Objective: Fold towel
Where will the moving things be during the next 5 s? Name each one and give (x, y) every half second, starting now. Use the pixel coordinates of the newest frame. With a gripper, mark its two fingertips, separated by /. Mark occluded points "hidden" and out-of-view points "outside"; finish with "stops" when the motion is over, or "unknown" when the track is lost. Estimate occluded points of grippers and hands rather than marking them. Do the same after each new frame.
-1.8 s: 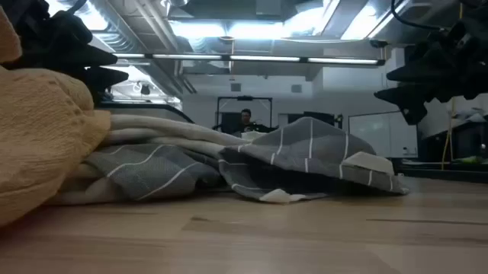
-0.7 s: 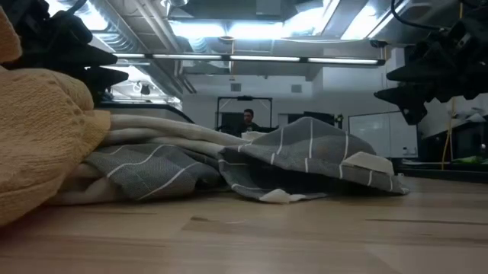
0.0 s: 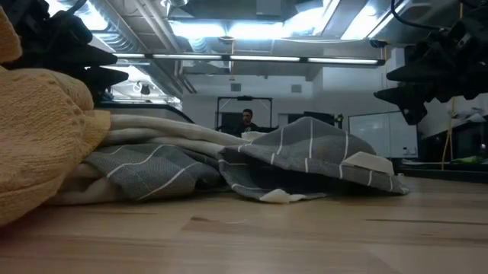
robot's left gripper: (128, 81)/(118, 67) (128, 81)/(118, 67) (128, 81)/(118, 67) (128, 81)/(118, 67) (128, 81)/(118, 67) (128, 81)/(118, 67) (129, 79)/(118, 69) (138, 40)/(131, 20) (140, 46)/(138, 29) (163, 49)/(160, 28) (200, 70)/(201, 48)
robot's right gripper: (387, 82)/(377, 100) (386, 83)/(377, 101) (379, 89)/(373, 105) (384, 109)/(379, 124) (393, 155)/(391, 167) (389, 170)/(393, 178) (387, 169)/(392, 178) (387, 169)/(391, 178) (383, 165)/(388, 175) (376, 156)/(380, 166) (380, 155)/(382, 167)

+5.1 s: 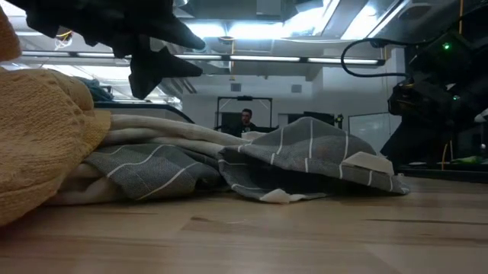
robot's left gripper: (201, 71)/(202, 46) (208, 80)/(210, 50) (209, 82)/(212, 53) (209, 83)/(212, 53) (209, 83)/(212, 53) (209, 82)/(212, 53) (209, 82)/(212, 53) (209, 82)/(212, 53) (209, 83)/(211, 54) (209, 82)/(210, 55) (223, 122)/(226, 94)
robot's right gripper: (381, 155)/(382, 167) (393, 175)/(397, 184) (387, 177)/(394, 187) (387, 178)/(394, 189) (390, 178)/(398, 192) (387, 175)/(397, 190) (387, 176)/(396, 190) (377, 183)/(386, 195) (379, 183)/(380, 185) (353, 144)/(353, 145) (345, 135)/(345, 136)

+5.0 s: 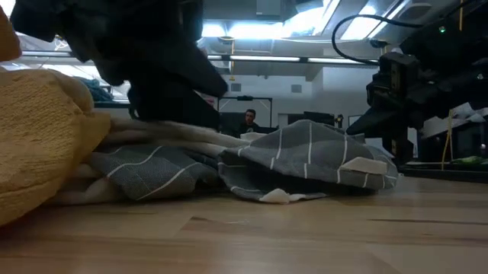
gray checked towel: (256, 164) (257, 164) (259, 164) (263, 164) (264, 163) (270, 161) (285, 148) (289, 131) (282, 121) (278, 115) (276, 112)
yellow knit towel: (36, 131) (30, 132) (30, 133) (36, 134) (41, 130) (48, 126) (61, 126) (70, 127) stops
cream towel: (146, 151) (146, 155) (150, 158) (157, 160) (164, 160) (172, 161) (183, 161) (190, 158) stops
robot's left gripper: (223, 122)/(226, 94) (202, 131)/(221, 79) (193, 172)/(220, 140) (210, 188)/(237, 161) (217, 188)/(243, 163) (221, 191)/(246, 168) (233, 180)/(257, 156) (262, 144)/(280, 114) (285, 84)/(299, 60) (273, 85)/(289, 70) (264, 83)/(280, 64)
robot's right gripper: (345, 135)/(345, 136) (346, 134)/(347, 135) (346, 134)/(346, 134) (347, 133)/(347, 134) (347, 133)/(347, 134) (350, 131)/(350, 132) (340, 56)/(340, 57) outside outside outside outside

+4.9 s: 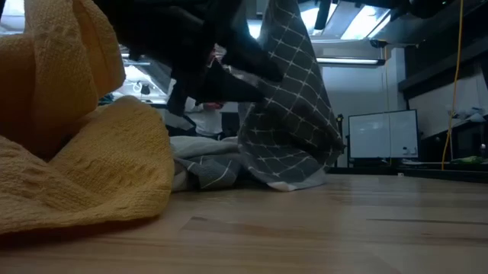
gray checked towel: (276, 112) (277, 111) (278, 111) (278, 109) (277, 107) (274, 103) (270, 98) (266, 93) (262, 89) (250, 74) (272, 75)
cream towel: (189, 155) (189, 155) (190, 155) (190, 155) (190, 155) (191, 154) (194, 151) (202, 146) (210, 140) (205, 116) (186, 111)
robot's left gripper: (265, 93)/(282, 75) (241, 75)/(257, 67) (243, 99)/(259, 89) (250, 104)/(267, 93) (259, 104)/(277, 94) (242, 123)/(260, 114) (234, 128)/(253, 118) (245, 139)/(252, 135) (268, 11)/(268, 11) outside outside

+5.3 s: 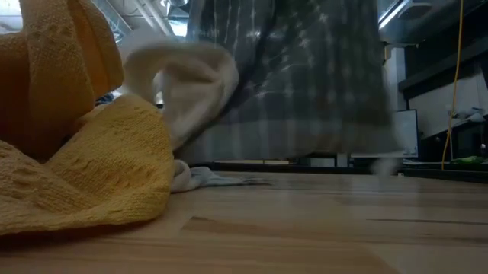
gray checked towel: (286, 76) (332, 65) (307, 65) (303, 68) (291, 75) (281, 80) (283, 81) (288, 81) (292, 81) (296, 83) (313, 84)
cream towel: (174, 108) (180, 140) stops

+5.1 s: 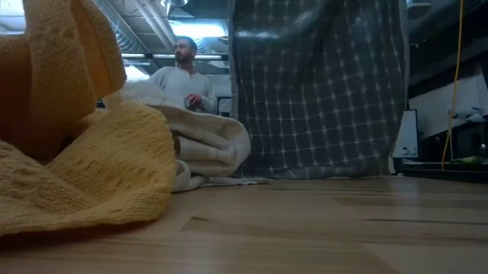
gray checked towel: (316, 84) (309, 80) (303, 77) (300, 75) (316, 81) (337, 85) (357, 89) (360, 95) (344, 102) (339, 105) (335, 108)
robot's left gripper: outside outside outside outside outside outside outside outside (222, 12)/(222, 12) (222, 25)/(222, 25) (228, 38)/(228, 38)
robot's right gripper: outside outside outside outside outside outside outside outside outside (400, 1)/(400, 1) (400, 14)/(400, 14)

